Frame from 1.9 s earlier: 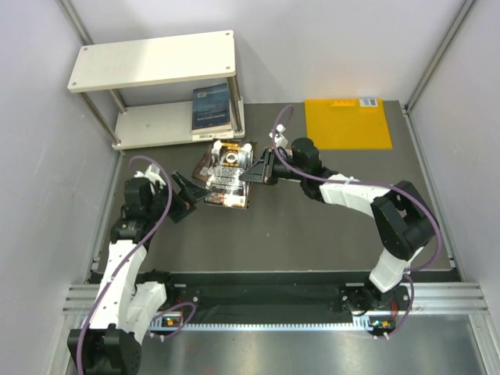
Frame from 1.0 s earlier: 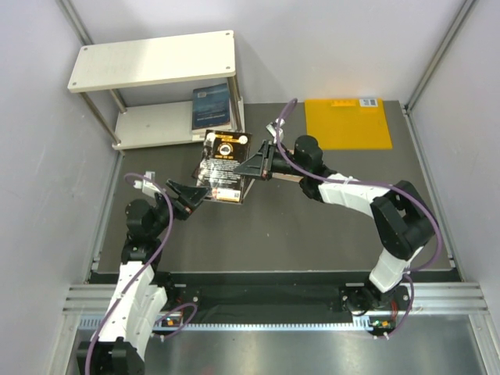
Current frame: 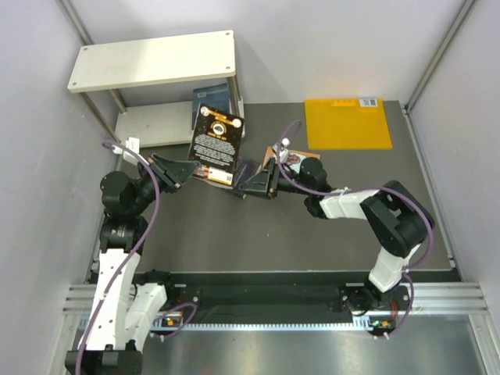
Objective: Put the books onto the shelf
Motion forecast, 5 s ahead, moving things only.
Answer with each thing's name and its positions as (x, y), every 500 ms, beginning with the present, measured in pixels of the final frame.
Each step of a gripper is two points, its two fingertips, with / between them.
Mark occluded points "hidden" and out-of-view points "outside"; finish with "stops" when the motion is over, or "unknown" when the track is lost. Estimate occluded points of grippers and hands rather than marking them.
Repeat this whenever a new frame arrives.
black paperback book: (215, 145) (216, 106) (209, 60) (203, 23) (202, 29) (209, 38) (207, 39) (198, 41) stops
robot's left gripper: (197, 163)/(198, 162) (195, 125)/(197, 124) (198, 70)/(199, 68) (184, 33)/(183, 30) (185, 44)/(185, 39) (185, 42)/(184, 41) (182, 52)/(182, 49) (175, 52)/(175, 49) (179, 52)/(179, 50) (179, 58)/(182, 37) (178, 56)/(184, 35)
robot's right gripper: (240, 187)/(242, 190) (246, 204)/(248, 208) (250, 210)/(254, 213) stops

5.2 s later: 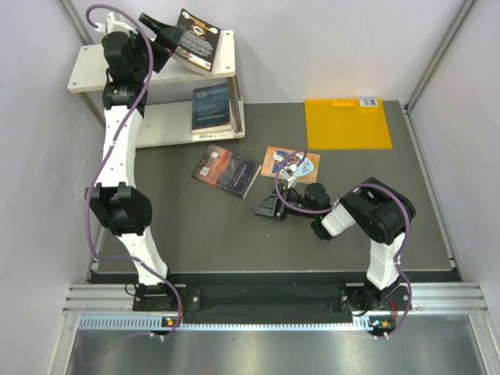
robot's left gripper: (169, 49)/(182, 29) (176, 65)/(193, 48) (175, 66)/(197, 53) (158, 77)/(182, 64) (166, 138)/(189, 128) (204, 189)/(210, 186) (217, 169)/(217, 169) (222, 171)/(222, 171) stops
robot's right gripper: (250, 209)/(254, 212) (251, 211)/(255, 214) (251, 211)/(255, 214) (251, 211)/(255, 215) (252, 200)/(258, 201) (259, 186)/(269, 187) (257, 173)/(267, 175) (255, 164)/(265, 166) (250, 164)/(258, 166) (244, 167)/(252, 169) (239, 170)/(242, 171)

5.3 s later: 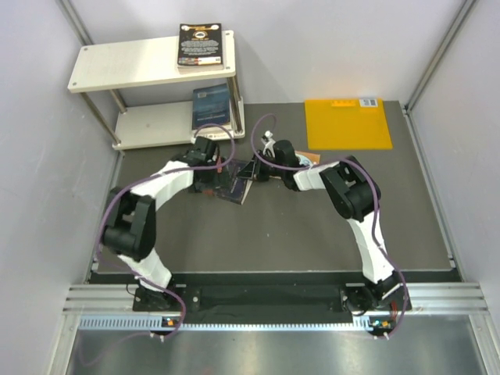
book with sunset cover: (221, 179) (226, 176) (229, 175) (230, 175) (232, 176) (226, 173) (225, 174) (226, 176) (227, 175) (218, 158) (234, 142)
robot's left gripper: (202, 190)/(226, 187) (205, 216)/(223, 201) (222, 229)/(231, 212) (242, 208)/(248, 194) (247, 200)/(249, 196) (233, 200)/(237, 197) (230, 206)/(234, 203) (223, 200)/(227, 197) (218, 192)/(223, 190) (206, 170)/(211, 168) (214, 154)/(219, 154)
robot's right gripper: (237, 176)/(238, 177) (238, 172)/(240, 173) (241, 173)/(242, 174) (239, 180)/(240, 181) (248, 178)/(249, 180) (241, 181)/(242, 182) (242, 193)/(243, 194) (239, 194)/(239, 196) (234, 203)/(236, 206) (230, 217)/(236, 222) (238, 218)/(246, 222)

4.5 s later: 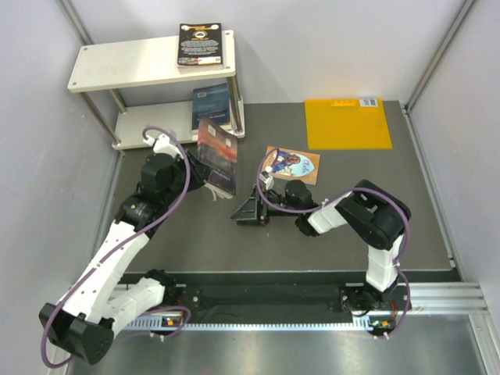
book with sunset cover: (217, 157) (236, 141) (249, 111) (211, 66) (196, 41) (194, 35) (190, 30) (190, 25) (201, 27) (198, 31) (194, 30)
robot's left gripper: (206, 169)/(211, 167) (214, 152)/(219, 152) (228, 116)/(233, 116) (203, 68)/(208, 66) (177, 49)/(178, 44) (176, 44)/(176, 39) (174, 43)/(173, 38) (179, 41)/(178, 36) (190, 42)/(189, 37) (185, 45)/(185, 40) (181, 42)/(180, 36)
robot's right gripper: (231, 217)/(237, 222) (238, 218)/(247, 222) (241, 217)/(250, 221) (242, 219)/(251, 223) (242, 219)/(250, 223) stops

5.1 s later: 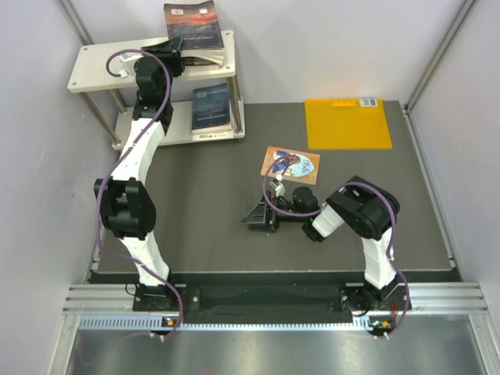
book with sunset cover: (194, 30) (195, 37) (191, 37) (193, 37) (193, 38) (191, 38) stops
robot's left gripper: (180, 42)/(178, 35) (179, 46)/(169, 21) (175, 46)/(164, 20) (177, 53)/(169, 28) (178, 55)/(170, 30) (177, 54)/(172, 27) (168, 47)/(172, 22) (170, 56)/(178, 33) (171, 61)/(185, 42) (163, 61)/(181, 44) (154, 60)/(173, 43)
robot's right gripper: (241, 221)/(248, 227) (241, 221)/(248, 227) (241, 220)/(249, 225) (222, 147)/(241, 136) (214, 122)/(237, 110) (219, 103)/(243, 93) (224, 129)/(246, 119) (225, 135)/(246, 126) (224, 138)/(245, 129) (229, 156)/(249, 148) (240, 183)/(259, 178)

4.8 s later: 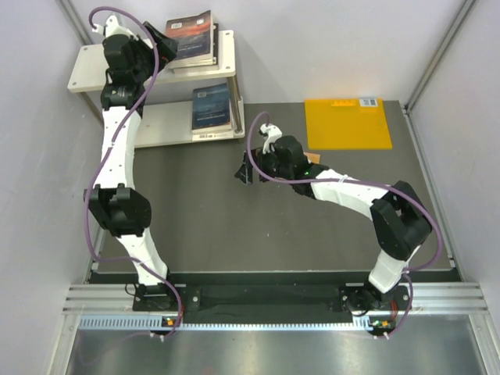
robot's left gripper: (157, 59)/(176, 42) (144, 55)/(155, 46) (134, 55)/(138, 53) (142, 66)/(146, 64) (136, 63)/(140, 62) (148, 60)/(151, 60) (165, 56)/(167, 56) (165, 54)/(166, 54) (163, 67)/(164, 67) (157, 70)/(162, 69) (159, 63)/(166, 63)
robot's right gripper: (236, 175)/(256, 168) (248, 204)/(265, 200) (246, 208)/(262, 205) (247, 207)/(262, 204) (246, 207)/(261, 205) (246, 208)/(260, 207) (245, 208)/(259, 207) stops

